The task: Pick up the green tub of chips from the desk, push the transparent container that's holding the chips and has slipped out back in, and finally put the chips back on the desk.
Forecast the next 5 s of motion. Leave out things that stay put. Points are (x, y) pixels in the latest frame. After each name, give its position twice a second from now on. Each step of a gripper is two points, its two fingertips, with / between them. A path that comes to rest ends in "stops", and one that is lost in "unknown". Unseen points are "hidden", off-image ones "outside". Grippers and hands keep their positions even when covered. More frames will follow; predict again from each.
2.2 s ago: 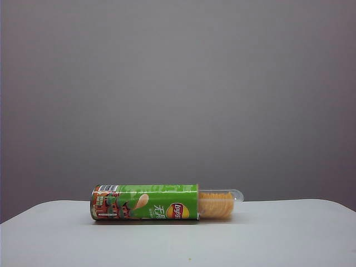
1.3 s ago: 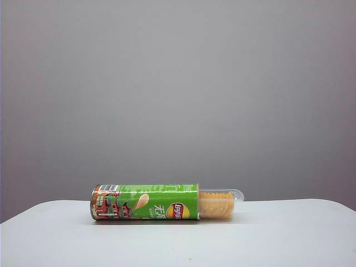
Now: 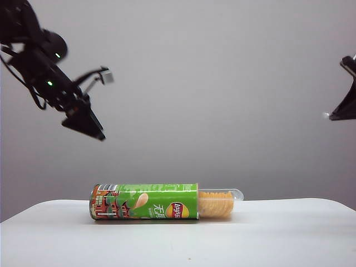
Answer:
green Lay's chip tub: (145, 202) (145, 202) (145, 202) (150, 189) (169, 147) (180, 136) (185, 135) (193, 135) (205, 133) (208, 134) (178, 156)
transparent tray of chips: (188, 204) (188, 204) (188, 204) (195, 190) (216, 147) (229, 134) (234, 133) (224, 133) (211, 133) (211, 135) (180, 156)
robot's left gripper: (100, 125)/(103, 133) (124, 175)/(119, 189) (126, 205)/(119, 222) (126, 202)/(120, 214) (150, 148)/(146, 157) (162, 147)/(159, 156) (164, 147)/(161, 156) (172, 146)/(170, 154) (193, 142)/(192, 151) (184, 147)/(183, 155) (156, 164)/(155, 172)
robot's right gripper: (332, 118)/(333, 118) (326, 137)/(327, 138) (325, 138)/(326, 139) (323, 137)/(324, 138) (300, 111)/(310, 133) (286, 108)/(295, 131) (285, 120)/(286, 122) (277, 119)/(278, 121) (257, 119)/(258, 121) (268, 116)/(273, 127) (283, 114)/(289, 127)

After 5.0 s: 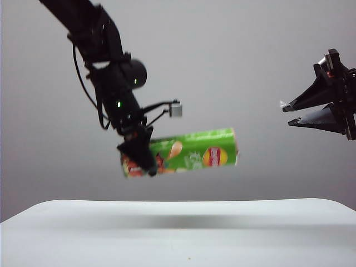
green Lay's chip tub: (179, 153) (165, 205) (168, 206) stops
transparent tray of chips: (181, 154) (168, 205) (170, 207) stops
robot's left gripper: (157, 163)/(156, 171) (142, 214)/(140, 226) (145, 213)/(143, 229) (139, 179)/(141, 192) (109, 125)/(114, 131) (57, 81)/(63, 81) (11, 46)/(27, 51) outside outside outside outside
robot's right gripper: (283, 114)/(289, 127) (283, 114)/(289, 128) (283, 115)/(289, 129) (282, 112)/(288, 127) (277, 128)/(278, 131) (298, 91)/(299, 93) (333, 18)/(334, 19) outside outside outside outside

